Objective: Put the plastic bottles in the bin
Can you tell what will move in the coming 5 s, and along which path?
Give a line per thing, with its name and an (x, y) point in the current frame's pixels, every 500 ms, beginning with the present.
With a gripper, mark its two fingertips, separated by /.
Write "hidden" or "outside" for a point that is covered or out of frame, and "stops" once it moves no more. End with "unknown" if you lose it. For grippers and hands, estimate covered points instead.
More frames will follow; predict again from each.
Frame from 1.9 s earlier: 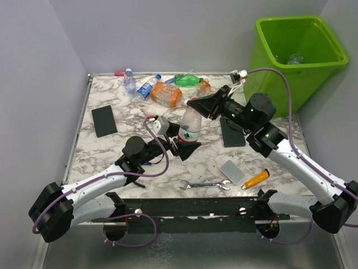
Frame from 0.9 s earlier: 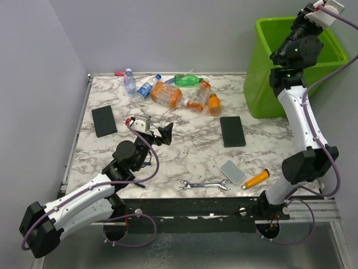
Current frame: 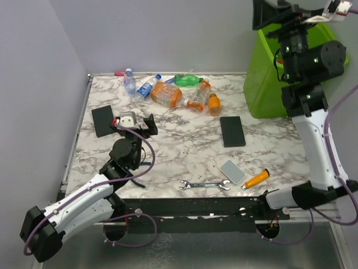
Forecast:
small orange juice bottle: (214, 104) (214, 104) (214, 104) (214, 104) (215, 106) (215, 102) (203, 125) (204, 133) (204, 133) (205, 129) (202, 139)
robot's left gripper: (130, 116)/(152, 114) (138, 114)/(160, 113) (147, 116)/(167, 118) (146, 116)/(166, 118) (146, 116)/(167, 117) (152, 115)/(172, 118) (176, 114)/(185, 122) (195, 110)/(198, 116) (202, 118)/(205, 123) (204, 115)/(208, 119) (209, 126)/(211, 132)
robot's right gripper: outside (211, 100)/(227, 104) (211, 104)/(227, 110) (210, 99)/(224, 104) (211, 105)/(219, 107) (213, 105)/(220, 106) (205, 129)/(207, 124) (205, 138)/(207, 132) (205, 137)/(207, 131) (204, 139)/(209, 127) (202, 145)/(208, 134)

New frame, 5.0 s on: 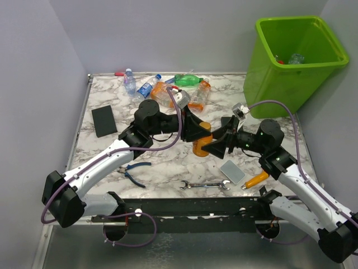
small orange juice bottle: (202, 140) (206, 133) (209, 127) (206, 126) (206, 124) (206, 125) (224, 101) (251, 70) (285, 44) (293, 44) hidden
robot's left gripper: (209, 126)/(211, 132) (206, 121)/(214, 133) (193, 124)/(202, 140) (204, 131)/(212, 147) (206, 129)/(211, 138) (205, 129)/(211, 139) (203, 129)/(210, 140) (157, 107)/(178, 115) (137, 118)/(160, 120) (140, 117)/(163, 121) (146, 119)/(168, 124)
robot's right gripper: (202, 145)/(208, 134) (201, 143)/(203, 137) (206, 128)/(211, 122) (203, 127)/(206, 122) (202, 130)/(207, 122) (205, 115)/(212, 106) (203, 115)/(207, 111) (270, 40)/(281, 42) (304, 18)/(312, 25) (304, 28)/(313, 34) (291, 11)/(310, 25)

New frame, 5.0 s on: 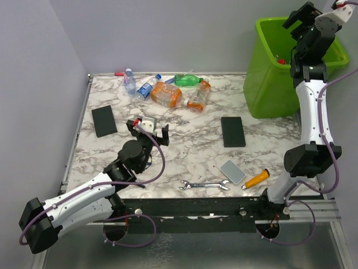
clear bottle with blue cap and blue label: (145, 89) (145, 89) (145, 89) (145, 89) (145, 89) (145, 89) (145, 89) (142, 80) (147, 74) (174, 106) (181, 117)
robot's left gripper: (146, 119)/(168, 124) (143, 120)/(165, 124) (145, 118)/(167, 121) (145, 104)/(163, 98) (125, 96)/(141, 89) (131, 91)/(148, 94) (134, 97)/(147, 101) (133, 98)/(145, 100) (138, 88)/(151, 90) (172, 118)/(181, 127) (174, 120)/(182, 130)
robot's right gripper: (292, 12)/(311, 25) (219, 57)/(239, 55) (198, 119)/(214, 120) (203, 135)/(218, 135) (206, 135)/(221, 133) (207, 139)/(223, 136) (209, 139)/(224, 136) (210, 137)/(226, 134) (200, 122)/(214, 117) (188, 91)/(201, 86) (186, 85)/(191, 83)

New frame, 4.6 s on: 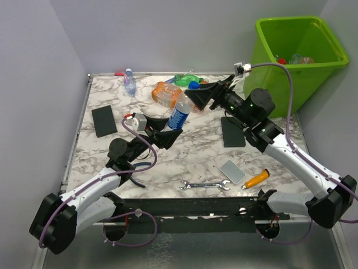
clear bottle with blue cap and blue label: (180, 112) (182, 119) (184, 126) (187, 132) (218, 85) (293, 48) (232, 75) (224, 91) (303, 20) hidden hidden
robot's left gripper: (174, 119)/(182, 128) (174, 120)/(182, 130) (175, 121)/(186, 136) (181, 125)/(191, 141) (145, 112)/(162, 120) (137, 114)/(156, 116) (144, 114)/(163, 118) (161, 117)/(176, 130) (134, 115)/(153, 116) (133, 116)/(152, 116) (136, 117)/(155, 116)
robot's right gripper: (187, 90)/(199, 85) (186, 86)/(189, 84) (185, 99)/(188, 97) (180, 106)/(184, 104) (229, 49)/(236, 46) (340, 20)/(350, 22) (243, 26)/(252, 25) (212, 69)/(219, 67) outside (324, 14)/(333, 24) outside/(319, 2)

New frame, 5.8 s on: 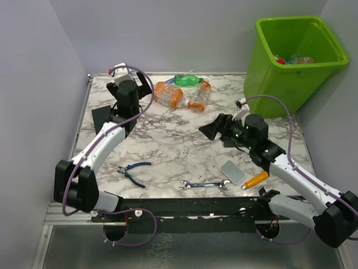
small bluish clear bottle with white cap: (130, 83) hidden hidden hidden hidden hidden (178, 104) (186, 114) (193, 127) (194, 134) (190, 137)
robot's left gripper: (124, 88)/(144, 81) (121, 83)/(138, 77) (121, 92)/(136, 87) (124, 92)/(132, 89) (122, 82)/(128, 80) (160, 100)/(165, 101) (176, 116)/(179, 121) (180, 121)/(183, 126) (173, 117)/(181, 134) (182, 120)/(188, 136) (189, 130)/(191, 137)
robot's right gripper: (200, 128)/(213, 127) (203, 146)/(216, 143) (209, 147)/(223, 144) (209, 148)/(225, 146) (209, 146)/(224, 145) (197, 132)/(207, 128) (186, 121)/(194, 114) (171, 113)/(177, 108) (186, 124)/(192, 118) (181, 148)/(185, 141) (180, 149)/(182, 142)

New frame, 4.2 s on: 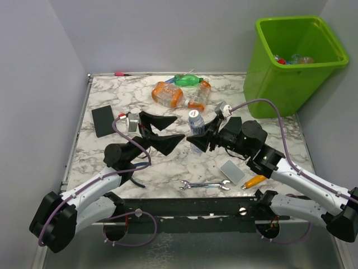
small bluish clear bottle with white cap: (196, 132) (192, 135) (188, 138) (188, 141) (189, 142) (189, 142) (197, 131) (227, 93) (300, 25) (294, 30) (279, 56)
robot's left gripper: (176, 117)/(184, 133) (187, 126)/(191, 139) (190, 130)/(192, 137) (190, 130)/(192, 136) (190, 130)/(192, 137) (190, 130)/(192, 137) (189, 127)/(193, 141) (162, 114)/(174, 126) (154, 113)/(169, 121) stops
robot's right gripper: (187, 137)/(192, 130) (180, 149)/(183, 142) (179, 155)/(184, 139) (199, 127)/(209, 109) (182, 123)/(190, 114) (182, 127)/(187, 121) (183, 126)/(185, 123) (254, 50)/(262, 49) outside (323, 6)/(329, 11) (286, 23)/(305, 35)

